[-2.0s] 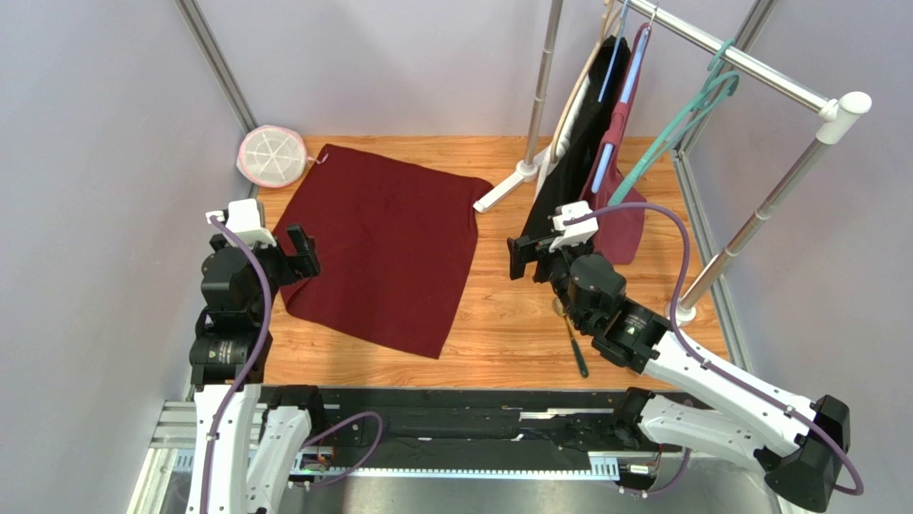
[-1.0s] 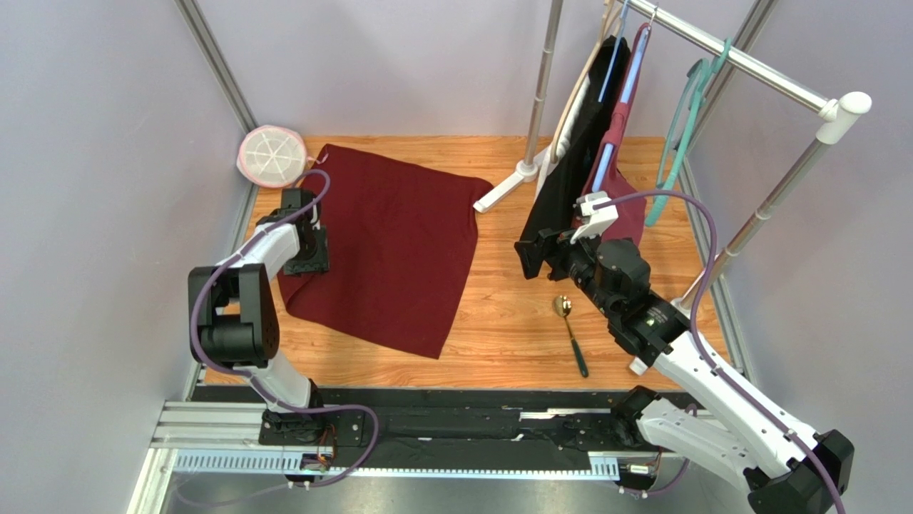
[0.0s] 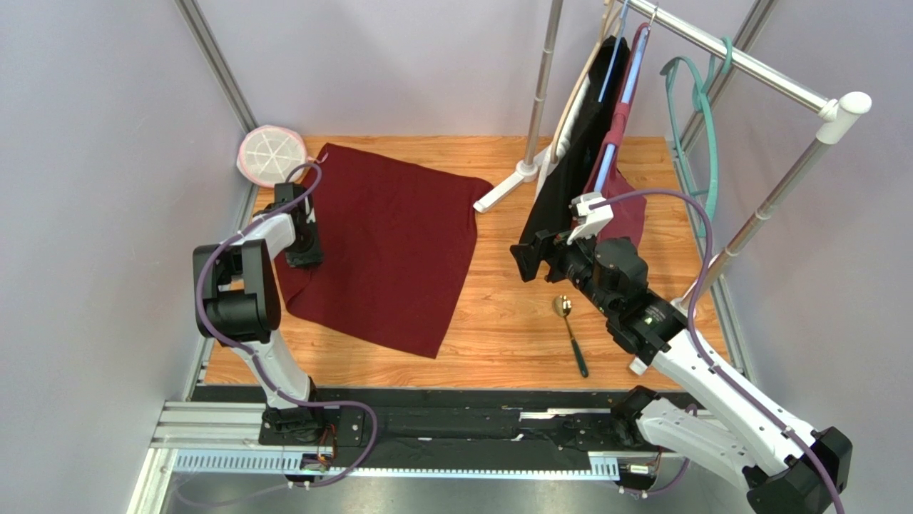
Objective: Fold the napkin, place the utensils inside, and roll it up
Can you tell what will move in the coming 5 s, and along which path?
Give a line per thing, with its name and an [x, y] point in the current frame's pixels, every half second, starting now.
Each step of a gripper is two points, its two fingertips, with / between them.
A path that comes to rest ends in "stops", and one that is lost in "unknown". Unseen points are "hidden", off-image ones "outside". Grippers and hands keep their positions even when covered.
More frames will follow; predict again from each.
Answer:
dark red cloth napkin: [378, 247] [377, 247] [373, 249] [369, 250] [369, 250] [364, 254] [354, 261] stops
left gripper: [322, 263]/[292, 266] [307, 261]/[281, 266] [265, 264]/[248, 273] [257, 220]/[237, 230] [274, 196]/[255, 206] [281, 192]/[261, 201] [295, 192]/[275, 202] [339, 235]/[327, 233] [395, 327]/[393, 310] [419, 370]/[406, 371] [417, 376]/[407, 377]
right gripper: [525, 280]/[551, 281] [524, 280]/[549, 282] [517, 286]/[543, 285] [472, 298]/[497, 293] [404, 293]/[427, 285] [381, 302]/[404, 294] [379, 308]/[404, 298] [415, 302]/[441, 294] [465, 304]/[490, 301] [497, 288]/[524, 289] [503, 286]/[530, 288]

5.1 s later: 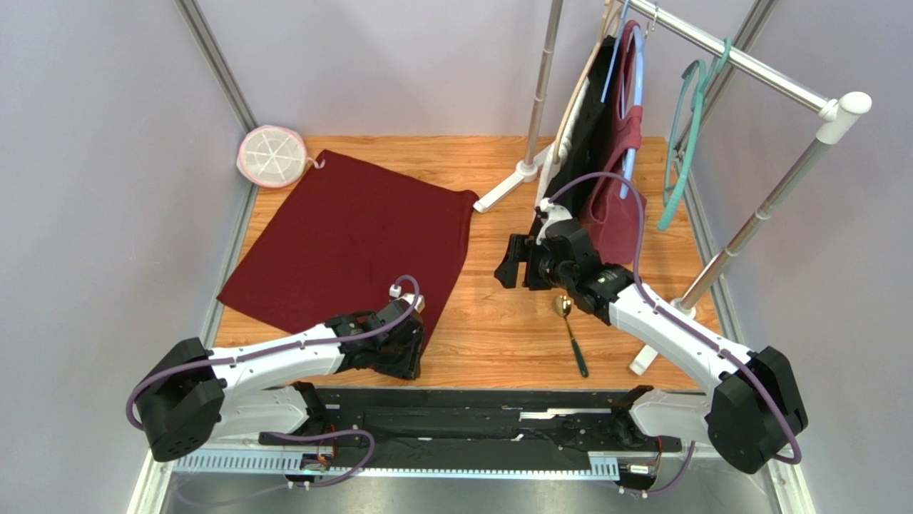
dark red cloth napkin: [354, 261] [359, 263] [362, 264] [361, 263] [356, 256] [352, 245] [352, 233] stops
left gripper: [417, 377]/[407, 377] [424, 374]/[418, 374] [430, 373]/[424, 373] [424, 363]/[418, 363] [408, 322]/[402, 322] [384, 256]/[379, 256] [369, 189]/[363, 189] [357, 176]/[345, 176] [366, 184]/[347, 184] [382, 204]/[358, 207] [389, 231]/[362, 241]
right gripper: [504, 286]/[531, 288] [510, 282]/[537, 285] [515, 279]/[543, 283] [518, 282]/[545, 287] [519, 286]/[546, 290] [523, 285]/[550, 290] [533, 280]/[559, 286] [523, 266]/[549, 272] [517, 264]/[543, 270] stops

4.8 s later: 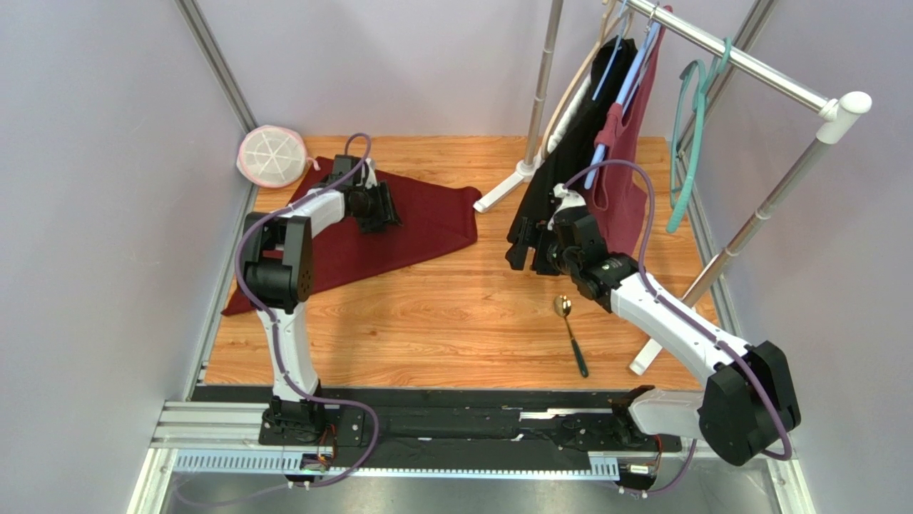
dark red cloth napkin: [352, 233] [349, 236] [348, 247] [348, 250] [345, 251] [343, 253] [379, 264] [388, 272] stops
left gripper: [397, 224]/[369, 231] [377, 241]/[349, 255] [367, 258]/[340, 273] [378, 266]/[350, 280] [403, 267]/[375, 273] [437, 277]/[412, 282] [480, 300]/[456, 304] [452, 265]/[432, 266] [425, 235]/[406, 234] stops
right gripper: [514, 268]/[539, 273] [518, 271]/[544, 276] [513, 287]/[538, 290] [507, 294]/[533, 297] [513, 293]/[539, 297] [524, 295]/[549, 301] stops

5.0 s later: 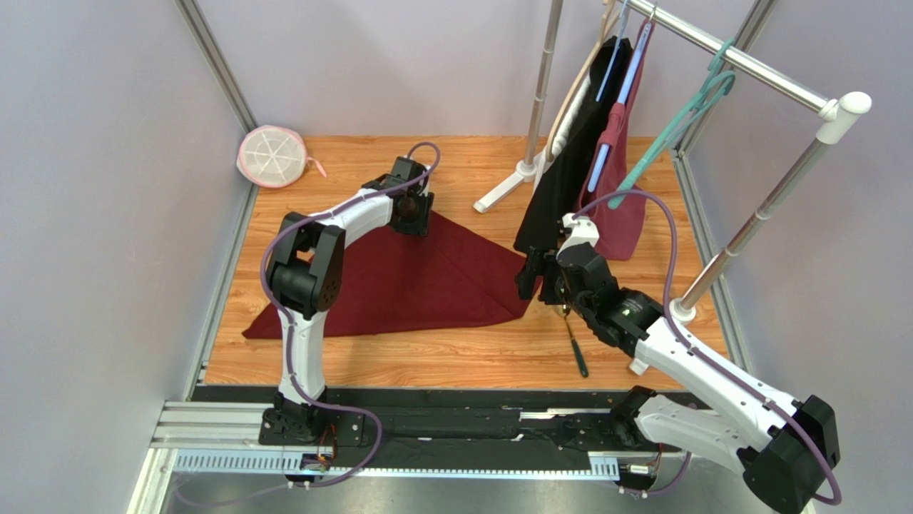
dark red cloth napkin: [391, 277] [391, 277] [391, 277] [388, 273] [384, 263] stops
left gripper: [424, 236]/[409, 234] [422, 233]/[414, 233] [419, 233]/[414, 233] [407, 216]/[401, 216] [384, 189]/[379, 189] [382, 187]/[377, 187] [381, 185]/[376, 185] [381, 183]/[375, 183] [378, 181]/[372, 181] [390, 180]/[366, 179] [389, 196]/[362, 198]

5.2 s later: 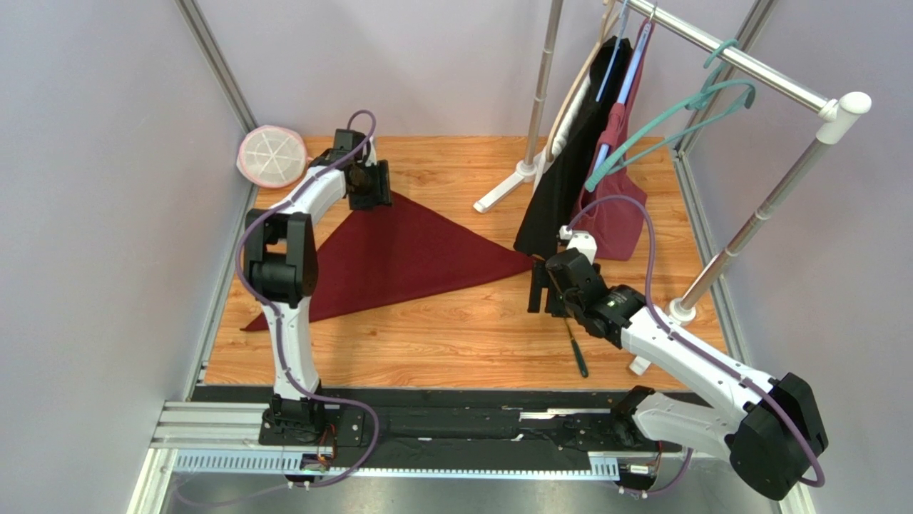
gold spoon with dark handle: [572, 336] [572, 336] [572, 336] [549, 337] [510, 334] [438, 308] [425, 293] [425, 293] [424, 291] [422, 285] [420, 278]
left gripper: [388, 204]/[361, 208] [360, 152]/[338, 159] [353, 165]/[332, 171] [350, 173]/[329, 178] [344, 177]/[324, 183] [347, 189]/[326, 196] [385, 260]/[360, 266] [386, 266]/[366, 270] [390, 271]/[379, 274] [393, 272]/[386, 276] [395, 271]/[390, 276]
right gripper: [532, 311]/[555, 316] [552, 342]/[583, 347] [564, 354]/[591, 359] [546, 356]/[563, 358] [512, 350]/[523, 350] [453, 321]/[460, 317] [442, 307]/[448, 301] [443, 307]/[449, 301] [443, 306]/[449, 299] [438, 301]/[455, 306] [433, 296]/[462, 316]

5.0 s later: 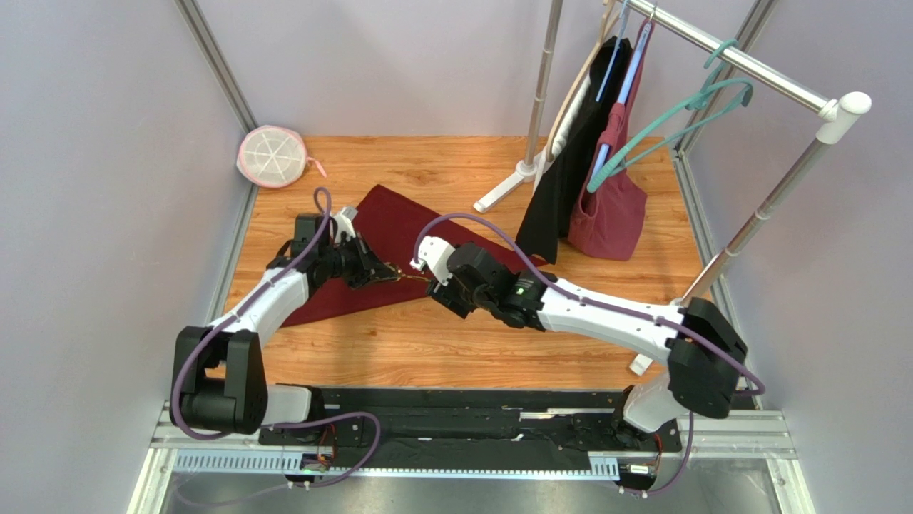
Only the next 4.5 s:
left gripper: [395, 271]/[391, 276] [384, 267]/[381, 273] [382, 277]/[379, 282] [383, 277]/[373, 289] [381, 269]/[356, 296] [372, 269]/[351, 290] [373, 282]/[360, 295] [369, 284]/[360, 293] [366, 283]/[359, 290] [368, 260]/[346, 276]
right gripper: [432, 296]/[462, 317] [449, 293]/[476, 324] [449, 294]/[476, 327] [449, 295]/[477, 327] [452, 293]/[478, 326] [463, 282]/[482, 318] [466, 283]/[484, 320] [468, 283]/[486, 320] [472, 284]/[490, 322] [463, 281]/[480, 318]

